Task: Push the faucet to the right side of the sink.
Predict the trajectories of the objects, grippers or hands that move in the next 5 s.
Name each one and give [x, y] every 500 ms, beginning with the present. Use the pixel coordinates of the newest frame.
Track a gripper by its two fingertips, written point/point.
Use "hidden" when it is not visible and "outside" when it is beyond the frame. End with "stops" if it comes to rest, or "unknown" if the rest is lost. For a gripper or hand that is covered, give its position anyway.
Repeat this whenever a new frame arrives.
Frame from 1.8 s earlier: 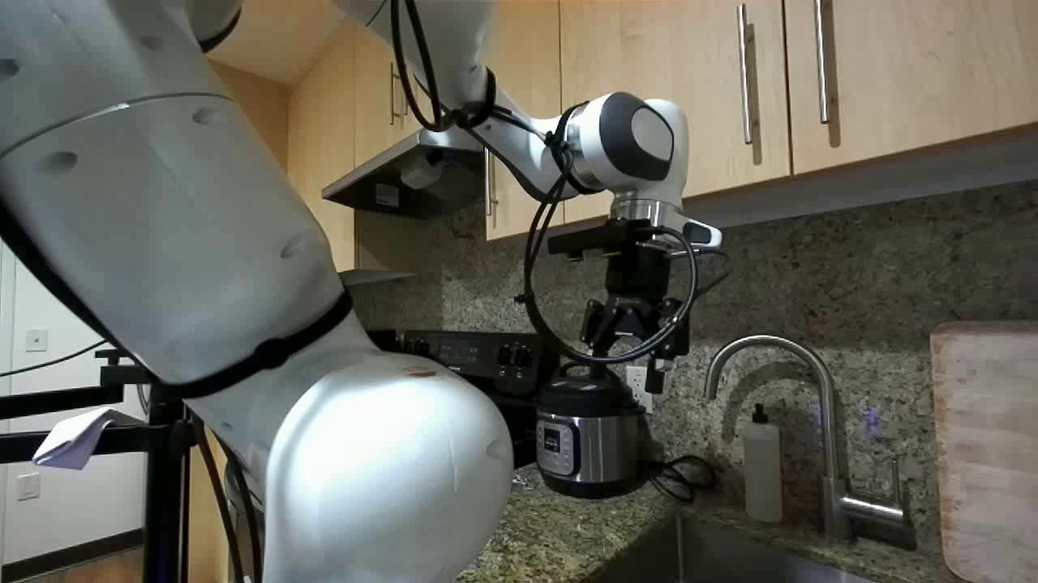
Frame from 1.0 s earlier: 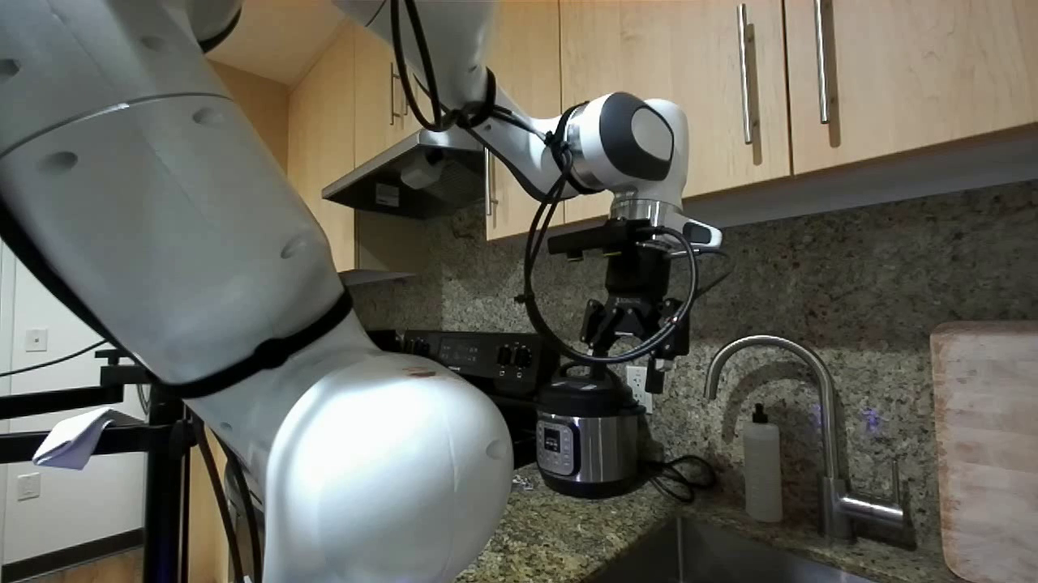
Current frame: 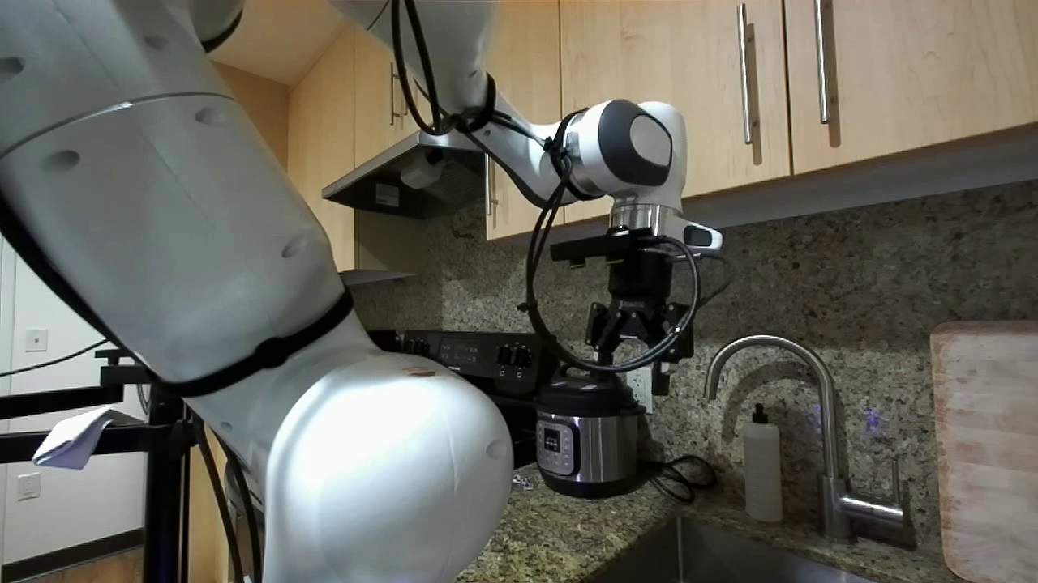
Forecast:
gripper: [659, 395]/[607, 384] [655, 436]/[607, 416] [654, 444]/[618, 427] [665, 441]/[634, 423] [671, 438]/[639, 423] [689, 413]/[660, 405] [711, 426]/[681, 418] [712, 426]/[682, 418] [719, 399]/[689, 396] [724, 386]/[694, 384] [722, 378]/[692, 378]

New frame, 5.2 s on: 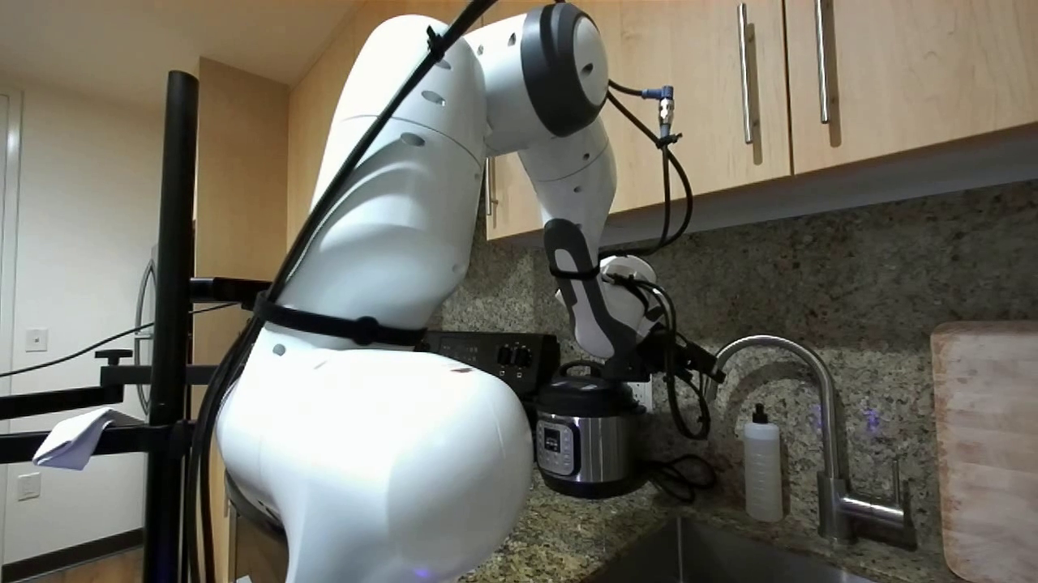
gripper: [723, 379]/[693, 378] [726, 373]/[697, 375] [738, 373]/[710, 377] [747, 380]/[720, 384] [750, 383]/[724, 386] [753, 383]/[728, 385] [756, 382]/[732, 384] [755, 384]/[732, 385] [756, 388]/[733, 389] [765, 389]/[741, 389] [773, 392]/[747, 390]

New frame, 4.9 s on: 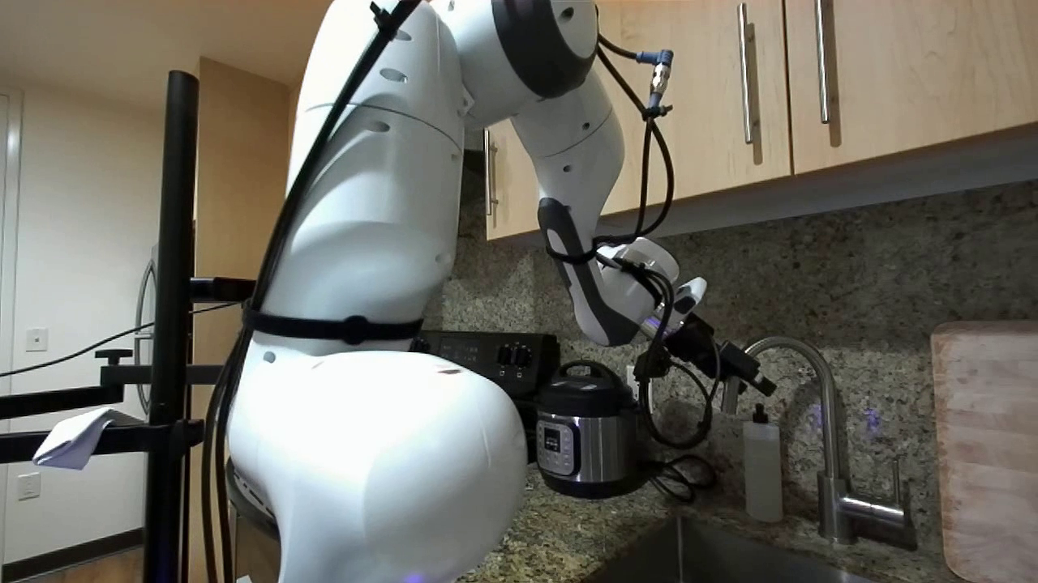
steel gooseneck faucet: [816, 434] [818, 434] [821, 434] [821, 434] [821, 434] [821, 434] [821, 434] [821, 434] [823, 435] [830, 436] [847, 436]
gripper: [772, 391]/[747, 390] [770, 391]/[744, 388] [777, 389]/[743, 386] [777, 398]/[727, 397] [815, 385]/[754, 389] [763, 379]/[707, 382] [788, 340]/[732, 349] [811, 359]/[755, 364] [827, 361]/[770, 365] [857, 364]/[796, 367] [899, 373]/[830, 376]

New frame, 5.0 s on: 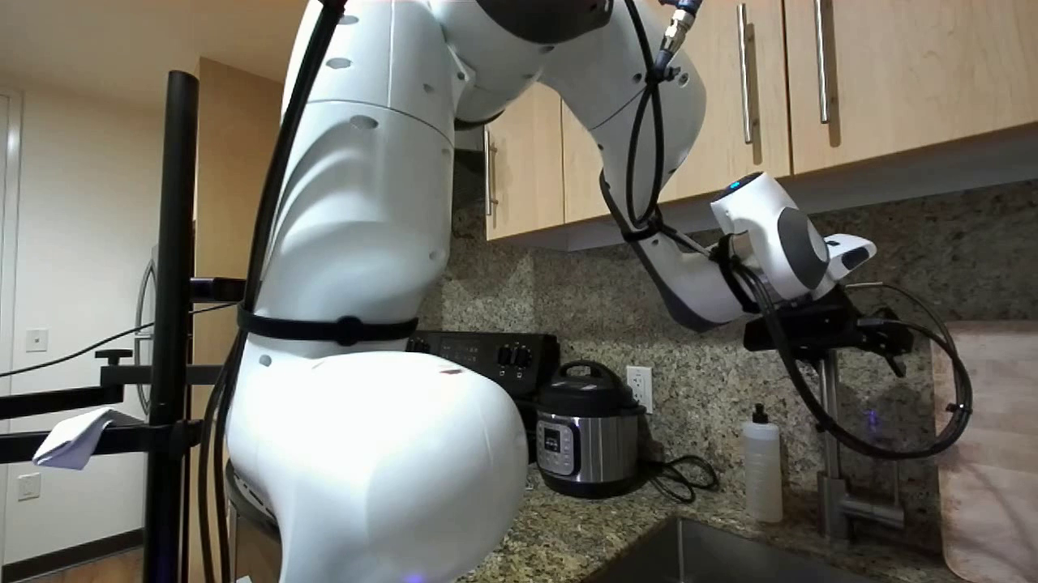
steel gooseneck faucet: [847, 436] [857, 436] [863, 436] stops
gripper: [899, 373]/[830, 376] [934, 378]/[859, 380] [959, 381]/[879, 379] [1014, 371]/[926, 367] outside/[952, 365] [1034, 398]/[942, 384] [1003, 419]/[911, 401] [940, 404]/[858, 394] [933, 396]/[860, 391] [914, 398]/[876, 396] [887, 401]/[886, 401]

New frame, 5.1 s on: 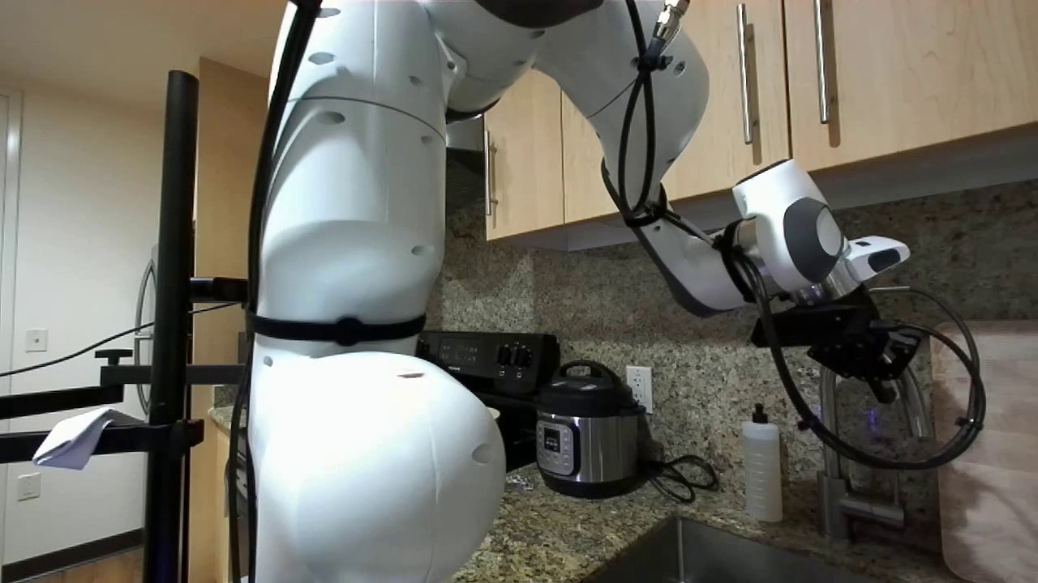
gripper: [890, 400]/[889, 400] [902, 398]/[901, 398] [933, 396]/[932, 396] [949, 403]/[948, 403] [963, 328]/[962, 328] [874, 376]/[873, 376] [864, 406]/[863, 406] [885, 398]/[884, 398] [909, 382]/[908, 382] [922, 376]/[921, 376] [923, 371]/[923, 371]

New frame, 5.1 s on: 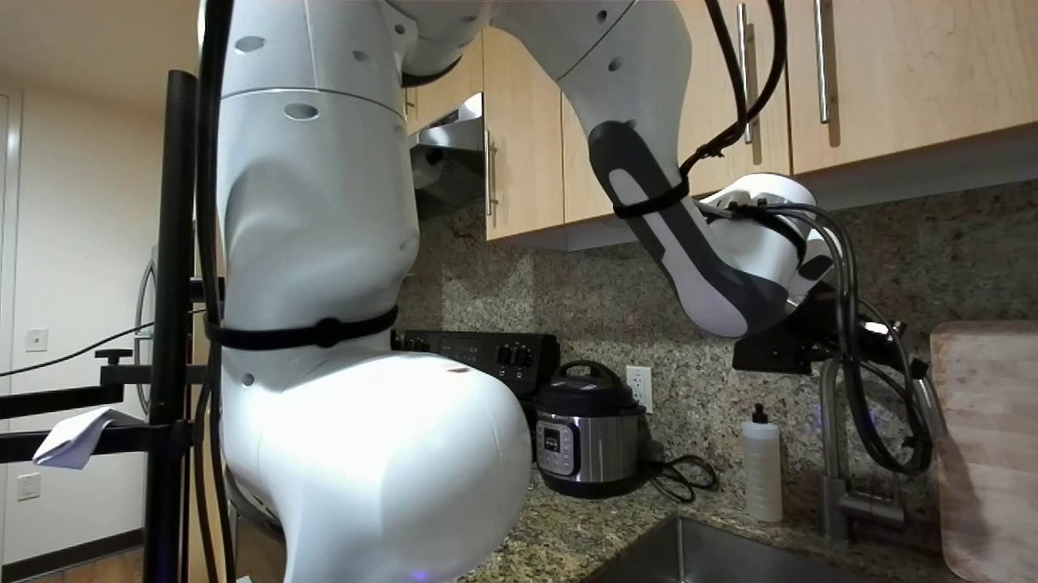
gripper: [923, 372]/[922, 372] [923, 380]/[923, 379] [925, 378]/[924, 378] [921, 374]/[920, 374] [927, 373]/[926, 373] [938, 372]/[937, 372] [951, 371]/[950, 371] [959, 370]/[958, 370] [961, 370]/[961, 370] [958, 368]/[957, 368] [940, 379]/[939, 379]

